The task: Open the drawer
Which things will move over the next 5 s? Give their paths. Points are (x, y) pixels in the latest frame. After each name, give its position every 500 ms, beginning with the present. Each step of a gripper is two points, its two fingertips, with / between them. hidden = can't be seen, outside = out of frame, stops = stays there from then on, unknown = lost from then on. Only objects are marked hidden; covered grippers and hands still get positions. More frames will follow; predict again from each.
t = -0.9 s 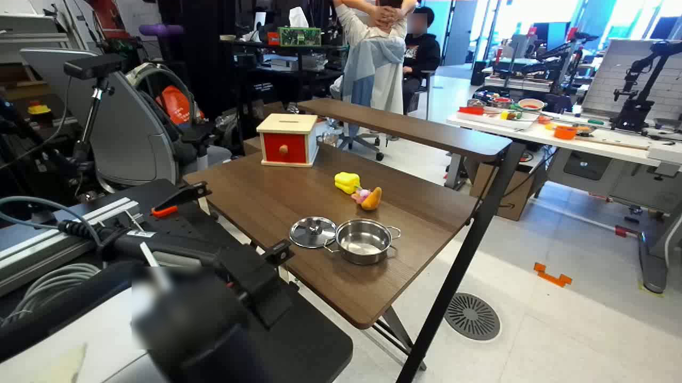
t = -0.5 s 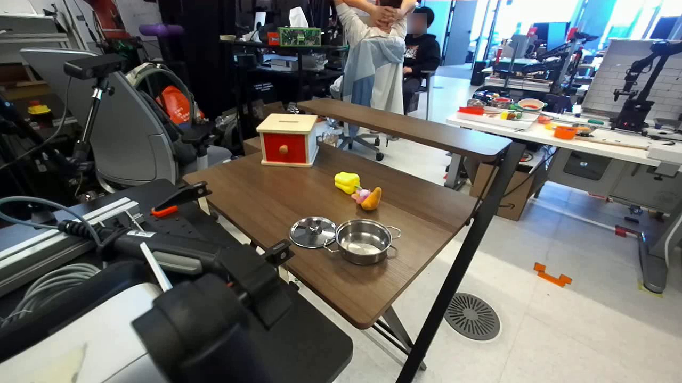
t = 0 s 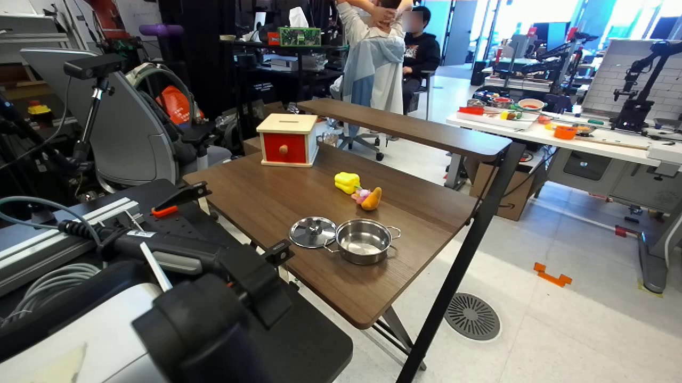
gripper: (171, 12)/(155, 2) (171, 12)/(155, 2) (185, 49)/(159, 37) (227, 101)/(197, 96) (267, 125)/(240, 124) (271, 129)/(245, 127) (272, 140)/(246, 138) (283, 155)/(257, 151) (289, 154)/(264, 150) (289, 153)/(262, 151) (299, 152)/(271, 151)

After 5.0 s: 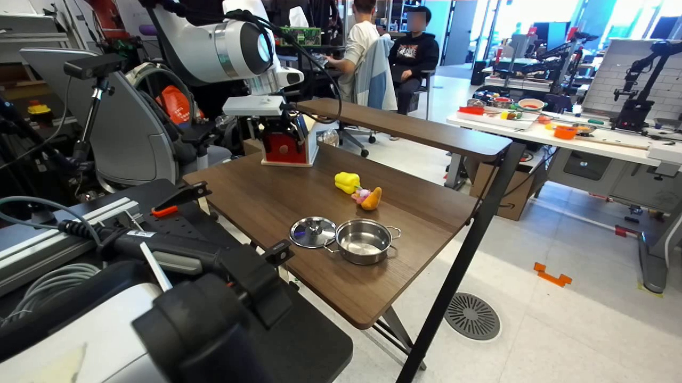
gripper: (299, 152)/(271, 151) (298, 158)/(279, 158) (289, 161)/(286, 161) (293, 159)/(280, 159) (293, 154)/(271, 153) (289, 156)/(281, 156) (289, 158)/(281, 157) (286, 162)/(278, 162) (283, 168)/(274, 168) (286, 172)/(266, 171) (289, 167)/(257, 165)

